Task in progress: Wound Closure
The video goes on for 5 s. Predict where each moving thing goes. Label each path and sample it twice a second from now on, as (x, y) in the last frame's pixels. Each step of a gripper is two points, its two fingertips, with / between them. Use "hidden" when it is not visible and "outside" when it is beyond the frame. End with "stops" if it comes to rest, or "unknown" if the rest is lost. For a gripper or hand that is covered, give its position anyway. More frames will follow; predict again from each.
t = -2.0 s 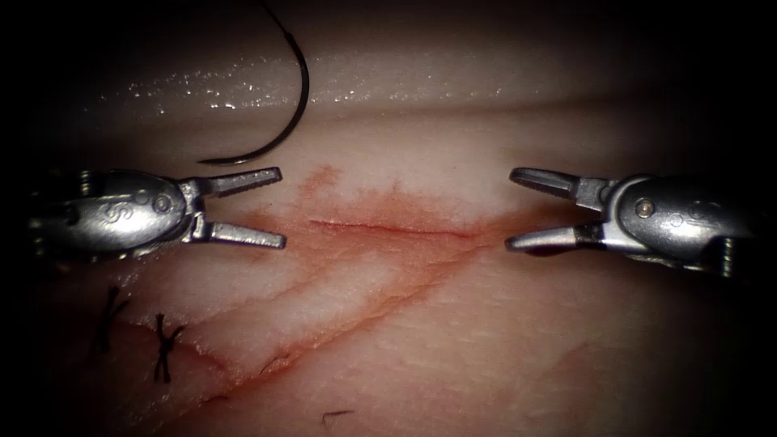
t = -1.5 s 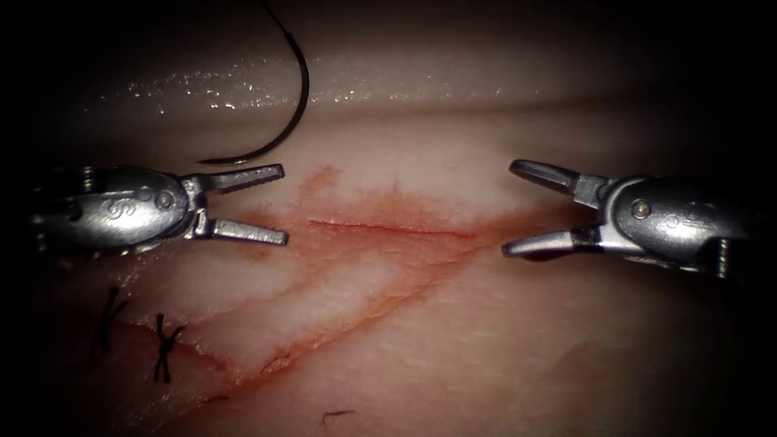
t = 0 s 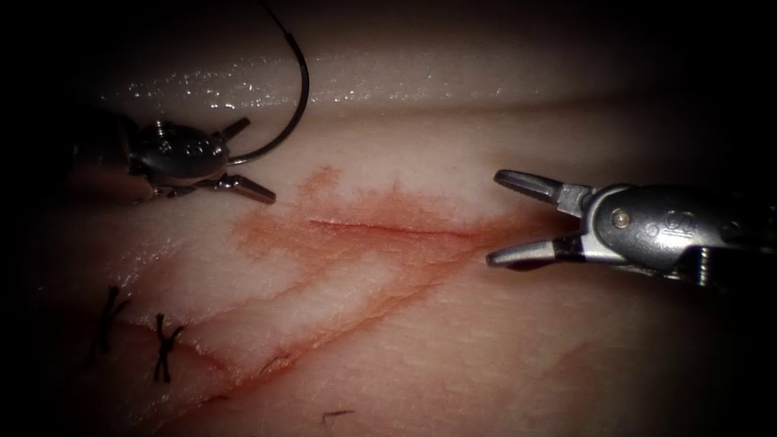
curved suture needle: (284, 119) (290, 115) (338, 131) (385, 146) (416, 155) (420, 155) (424, 155) (438, 155) (441, 153) (455, 155) (445, 175)
black suture thread: (272, 15) (278, 15) (329, 15) (381, 16) (414, 17) (419, 17) (424, 17) (444, 16) (448, 16) (481, 15) (465, 26)
left gripper: (248, 121)/(274, 199) (266, 152)/(270, 166) (300, 170)/(304, 189) (335, 189)/(339, 212) (357, 201)/(361, 226) (360, 202)/(364, 227) (363, 202)/(367, 228) (374, 200)/(378, 228) (375, 197)/(378, 225) (350, 131)/(385, 280) (390, 157)/(405, 269)
right gripper: (495, 176)/(488, 260) (497, 183)/(490, 249) (486, 147)/(470, 203) (476, 111)/(449, 157) (471, 88)/(438, 127) (475, 83)/(441, 120) (478, 78)/(444, 112) (471, 84)/(438, 115) (447, 85)/(431, 98) (475, 75)/(463, 90) (455, 86)/(451, 110)

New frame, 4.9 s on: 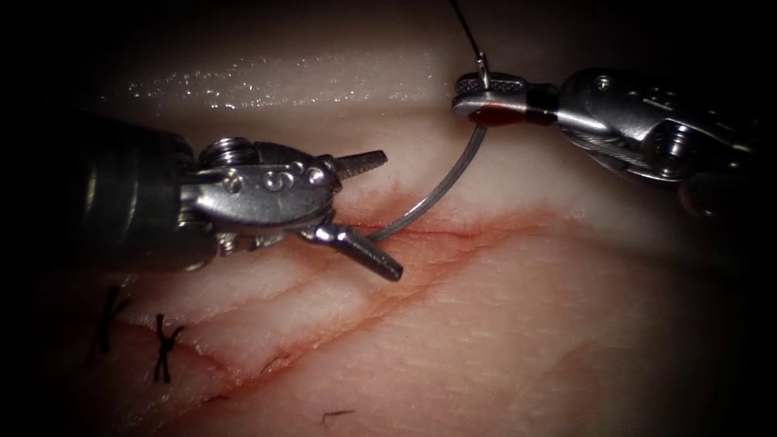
curved suture needle: (449, 171) (430, 191) (418, 194) (406, 197) (409, 183) (411, 176) (411, 166) (412, 168) (413, 175) (410, 178) (376, 169)
black suture thread: (464, 23) (469, 36) (448, 41) (427, 45) (460, 91) (485, 113) (530, 105) (549, 111) (532, 113) (507, 107) (482, 139)
left gripper: (385, 157)/(398, 274) (412, 157)/(430, 246) (420, 180)/(431, 240) (429, 203)/(433, 233) (438, 191)/(440, 213) (443, 177)/(447, 197) (443, 170)/(447, 185) (443, 172)/(448, 186) (427, 163)/(440, 196) (363, 148)/(407, 230) (341, 216)/(362, 258)
right gripper: (458, 84)/(453, 106) (442, 97)/(444, 125) (430, 100)/(433, 129) (418, 103)/(421, 134) (429, 76)/(433, 157) (437, 47)/(414, 137) (424, 48)/(388, 138) (411, 51)/(378, 132) (401, 77)/(388, 111) (392, 95)/(383, 126) (349, 108)/(345, 136)

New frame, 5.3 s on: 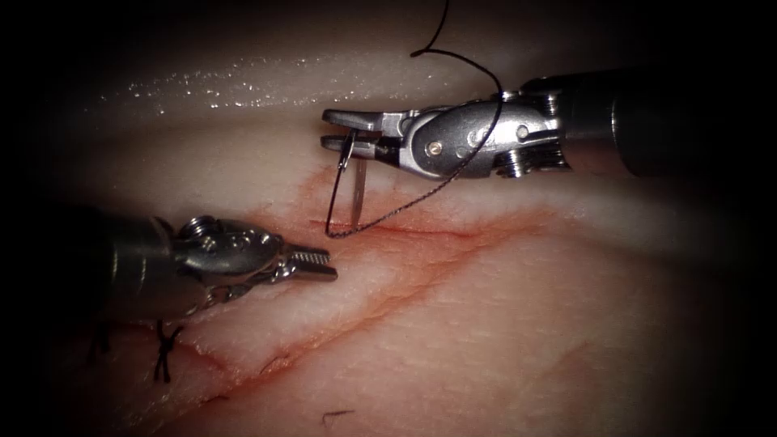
curved suture needle: (356, 164) (356, 143) (346, 149) (336, 176) (327, 203) (332, 221) (331, 238) (337, 242) (340, 236) (342, 229) (339, 224)
black suture thread: (467, 158) (471, 146) (465, 151) (453, 167) (442, 182) (464, 194) (472, 203) (482, 207) (491, 202) (499, 197) (499, 190)
left gripper: (328, 257)/(335, 274) (341, 255)/(345, 266) (339, 249)/(343, 259) (311, 252)/(313, 261) (283, 255)/(284, 262) (283, 255)/(285, 264) (279, 252)/(282, 261) (284, 255)/(286, 264) (308, 275)/(309, 283) (331, 295)/(333, 302) (319, 311)/(320, 319)
right gripper: (323, 115)/(322, 142) (324, 92)/(322, 117) (313, 102)/(312, 126) (301, 134)/(301, 155) (289, 165)/(290, 185) (297, 187)/(296, 208) (300, 206)/(299, 230) (313, 209)/(310, 236) (316, 198)/(313, 225) (319, 187)/(316, 214) (316, 181)/(311, 209)

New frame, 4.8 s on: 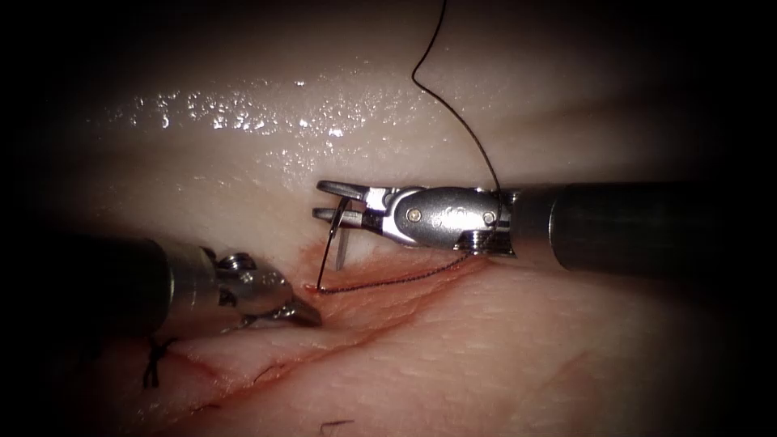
curved suture needle: (340, 228) (339, 218) (345, 211) (337, 220) (337, 215) (344, 189) (333, 197) (331, 238) (320, 272) (330, 263) (334, 261)
black suture thread: (498, 194) (500, 185) (522, 125) (527, 118) (507, 86) (472, 45) (477, 58) (467, 188) (417, 220) (436, 212) (443, 211)
left gripper: (318, 316)/(319, 323) (321, 305)/(322, 312) (323, 305)/(323, 313) (274, 293)/(274, 301) (279, 296)/(279, 305) (302, 310)/(302, 319) (313, 310)/(313, 319) (303, 303)/(303, 311) (297, 299)/(297, 307) (305, 293)/(305, 301) (306, 286)/(305, 295)
right gripper: (318, 185)/(313, 212) (313, 175)/(308, 203) (325, 146)/(318, 170) (312, 153)/(304, 174) (309, 157)/(302, 175) (318, 139)/(312, 147) (299, 135)/(291, 151) (295, 189)/(291, 214) (286, 234)/(286, 258) (297, 227)/(297, 251) (301, 225)/(301, 249)

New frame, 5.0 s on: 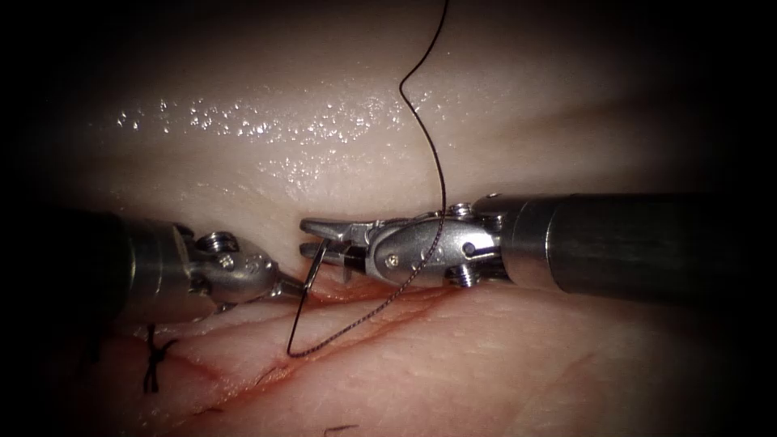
curved suture needle: (334, 261) (334, 261) (334, 261) (334, 261) (339, 249) (321, 273) (331, 246) (338, 239) (307, 257) (294, 278) (344, 280)
black suture thread: (443, 211) (443, 211) (443, 211) (443, 211) (471, 204) (424, 216) (458, 204) (484, 202) (446, 205) (425, 198) (474, 176)
left gripper: (306, 286)/(305, 295) (306, 286)/(305, 295) (308, 276)/(306, 285) (300, 276)/(300, 285) (287, 276)/(287, 286) (298, 291)/(298, 301) (299, 292)/(300, 304) (296, 294)/(297, 306) (290, 294)/(290, 306) (283, 291)/(283, 303) (277, 286)/(278, 297)
right gripper: (301, 225)/(301, 249) (301, 225)/(301, 249) (301, 225)/(301, 249) (301, 225)/(301, 249) (310, 210)/(307, 235) (292, 238)/(293, 258) (311, 209)/(309, 228) (322, 199)/(317, 219) (287, 219)/(282, 242) (276, 263)/(274, 287) (339, 306)/(336, 327)

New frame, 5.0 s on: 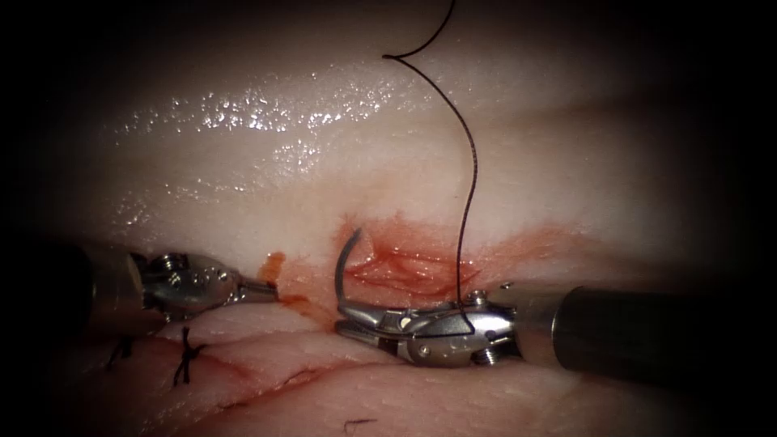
curved suture needle: (344, 280) (331, 269) (330, 266) (329, 265) (329, 263) (329, 263) (315, 264) (301, 265) (316, 261) (336, 271) (379, 262)
black suture thread: (474, 176) (515, 212) (506, 212) (458, 203) (436, 202) (418, 202) (385, 205) (353, 209) (399, 211) (448, 212) (362, 194)
right gripper: (339, 306)/(336, 327) (393, 277)/(378, 331) (403, 267)/(381, 328) (334, 252)/(336, 266) (327, 191)/(347, 254) (303, 210)/(341, 261) (291, 228)/(319, 263) (279, 246)/(296, 265) (299, 235)/(309, 254) (325, 243)/(329, 260) (367, 233)/(369, 252)

